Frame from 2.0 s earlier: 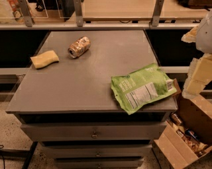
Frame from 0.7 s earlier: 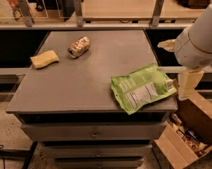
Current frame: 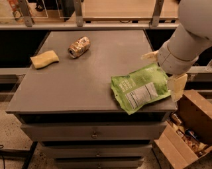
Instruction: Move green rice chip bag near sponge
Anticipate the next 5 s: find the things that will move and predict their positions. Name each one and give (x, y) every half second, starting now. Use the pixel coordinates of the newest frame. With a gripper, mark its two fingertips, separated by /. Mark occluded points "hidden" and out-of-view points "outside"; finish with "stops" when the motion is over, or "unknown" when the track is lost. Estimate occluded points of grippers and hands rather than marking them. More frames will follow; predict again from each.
green rice chip bag: (142, 87) (142, 87) (142, 87) (142, 87) (140, 85) (140, 85) (140, 84) (138, 81) (130, 70) (105, 69) (80, 69)
robot gripper with yellow fingers: (175, 100)/(141, 58) (170, 103)/(135, 64) (165, 104)/(132, 68) (160, 104)/(130, 70) (153, 101)/(131, 73) (150, 98)/(134, 75) (148, 97)/(135, 76) (147, 92)/(133, 71) (140, 80)/(127, 59) (117, 78)/(103, 57) (93, 76)/(79, 54)

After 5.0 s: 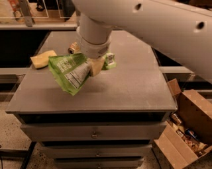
green rice chip bag: (80, 69) (65, 73) (59, 74) (55, 75) (53, 74) (52, 74) (53, 71) (54, 71) (54, 70) (54, 70) (56, 73)
robot gripper with yellow fingers: (93, 76)/(79, 54) (78, 79)/(63, 58) (72, 81)/(58, 60) (68, 81)/(54, 60) (66, 81)/(53, 60) (65, 80)/(53, 60) (65, 78)/(53, 58) (66, 78)/(54, 58) (66, 78)/(54, 58) (66, 78)/(53, 57) (68, 81)/(46, 51)

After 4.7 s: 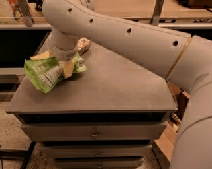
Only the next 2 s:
green rice chip bag: (54, 70) (57, 74) stops
robot gripper with yellow fingers: (66, 78)/(52, 57) (69, 82)/(42, 47) (74, 82)/(44, 42) (80, 80)/(51, 40) (87, 78)/(59, 39)

